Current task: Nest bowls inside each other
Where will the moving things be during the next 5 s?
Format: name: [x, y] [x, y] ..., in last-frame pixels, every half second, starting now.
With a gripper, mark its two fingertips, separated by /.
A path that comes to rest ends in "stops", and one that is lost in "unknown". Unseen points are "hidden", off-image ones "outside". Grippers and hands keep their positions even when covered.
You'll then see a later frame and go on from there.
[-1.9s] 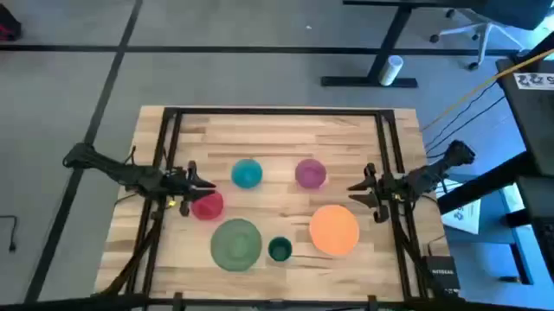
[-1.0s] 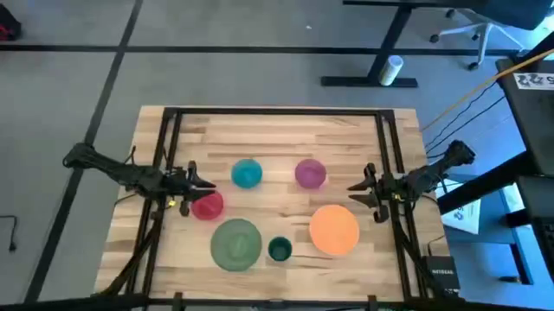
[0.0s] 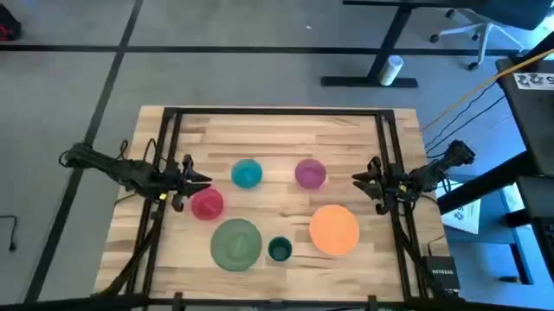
left gripper: [213, 179]/[211, 185] [210, 168]/[209, 175] [215, 162]/[215, 169] [219, 165]/[218, 172] stops
right gripper: [351, 176]/[352, 183] [357, 166]/[357, 173] [346, 181]/[346, 189] [327, 206]/[326, 216] [320, 198]/[321, 209] [321, 194]/[323, 206] [338, 202]/[342, 212] [341, 204]/[344, 210] [344, 205]/[346, 209] [344, 205]/[346, 210] [338, 197]/[340, 201]

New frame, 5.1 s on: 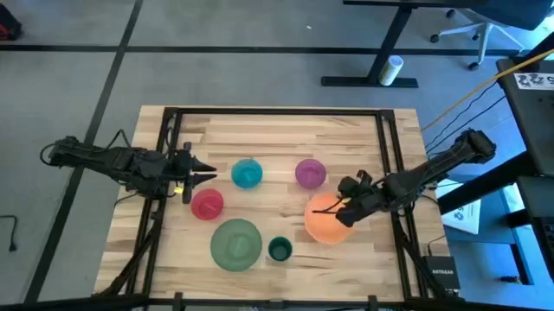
orange plate: [329, 219] [312, 206] [282, 220] [261, 239] [249, 247] [242, 249] [239, 246] [242, 242] [245, 231] [258, 219] [266, 214]
green plate: [236, 244] [236, 244] [236, 244] [236, 244] [236, 244] [236, 244] [236, 244] [241, 244] [245, 233] [258, 220] hidden
right gripper: [337, 195]/[338, 199] [319, 180]/[319, 184] [285, 192]/[285, 195] [260, 210]/[261, 213] [246, 219]/[247, 222] [237, 222]/[238, 226] [235, 220]/[236, 224] [240, 216]/[241, 219] [245, 207]/[246, 210] [258, 195]/[258, 199] [265, 189]/[266, 194]

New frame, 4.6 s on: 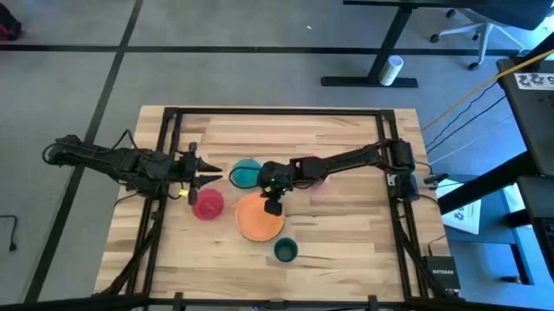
orange plate: [261, 217] [268, 214] [275, 211] stops
pink bowl: [207, 205] [207, 205] [207, 205] [207, 205] [207, 205] [207, 205] [206, 204] [209, 202] [225, 201] [248, 199] [263, 202]
left gripper: [222, 169]/[222, 176] [222, 170]/[222, 177] [222, 170]/[222, 177] [222, 179]/[222, 186] [220, 192]/[219, 199] [212, 208]/[207, 218] [204, 207]/[198, 216] [203, 207]/[200, 212] [218, 205]/[216, 209] [240, 203]/[238, 207] [253, 206]/[251, 211]
right gripper: [261, 193]/[261, 196] [266, 188]/[267, 194] [271, 183]/[274, 191] [273, 176]/[274, 185] [276, 169]/[276, 178] [283, 162]/[281, 171] [285, 162]/[283, 172] [288, 164]/[287, 173] [294, 165]/[292, 174] [300, 165]/[297, 175] [308, 167]/[305, 177]

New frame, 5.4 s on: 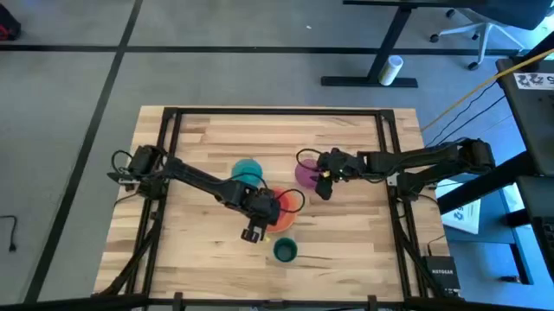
purple bowl: [310, 174] [310, 174] [310, 174] [310, 174] [310, 174] [308, 174] [304, 172] [300, 171] [289, 181] [275, 195] [268, 205]
left gripper: [263, 209]/[261, 213] [265, 206]/[261, 215] [267, 202]/[261, 217] [257, 197]/[252, 212] [246, 192]/[242, 208] [240, 189]/[236, 205] [239, 188]/[235, 204] [238, 188]/[235, 204] [236, 185]/[233, 201] [234, 182]/[230, 198] [232, 180]/[229, 196]
right gripper: [314, 168]/[312, 179] [315, 169]/[312, 179] [316, 170]/[313, 180] [316, 173]/[314, 181] [316, 176]/[315, 182] [314, 178]/[313, 182] [310, 177]/[309, 181] [306, 176]/[305, 180] [295, 186]/[295, 191] [283, 200]/[284, 204] [276, 209]/[277, 213]

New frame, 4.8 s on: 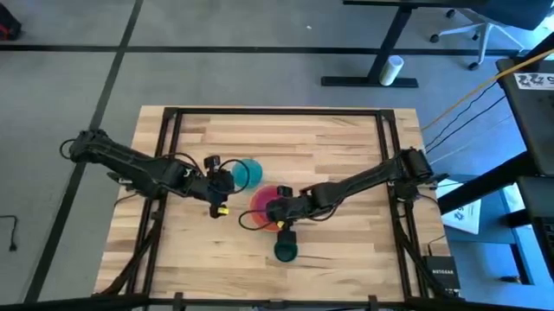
blue bowl: [247, 174] [247, 174] [247, 174] [247, 174] [247, 174] [247, 174] [243, 172] [237, 171] [242, 180] [258, 197] [264, 202]
left gripper: [232, 180]/[229, 196] [232, 180]/[229, 196] [232, 180]/[229, 196] [239, 185]/[235, 201] [241, 179]/[239, 194] [240, 173]/[238, 188] [237, 175]/[236, 185] [233, 178]/[233, 182] [235, 186]/[234, 190] [250, 203]/[248, 206] [256, 207]/[254, 211]
right gripper: [276, 208]/[277, 213] [277, 210]/[278, 214] [275, 206]/[278, 218] [280, 195]/[282, 207] [281, 181]/[282, 194] [293, 171]/[291, 181] [304, 168]/[302, 176] [308, 168]/[306, 175] stops

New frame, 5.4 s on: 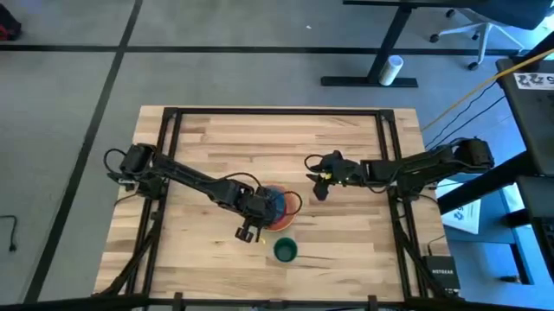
dark green cup: [286, 250] [286, 250] [286, 250] [286, 250] [286, 250] [286, 250] [286, 250] [286, 250] [289, 248] [297, 233] [304, 216]
left gripper: [261, 211]/[259, 214] [261, 210]/[258, 216] [263, 206]/[257, 219] [259, 201]/[254, 215] [252, 189]/[248, 204] [247, 177]/[247, 191] [244, 168]/[247, 181] stops
right gripper: [309, 168]/[306, 175] [309, 168]/[306, 175] [309, 168]/[306, 175] [306, 174]/[304, 182] [301, 193]/[301, 202] [296, 216]/[298, 227] [291, 237]/[294, 250] [290, 240]/[294, 251] [293, 243]/[296, 248] [301, 229]/[302, 233] [306, 213]/[308, 217]

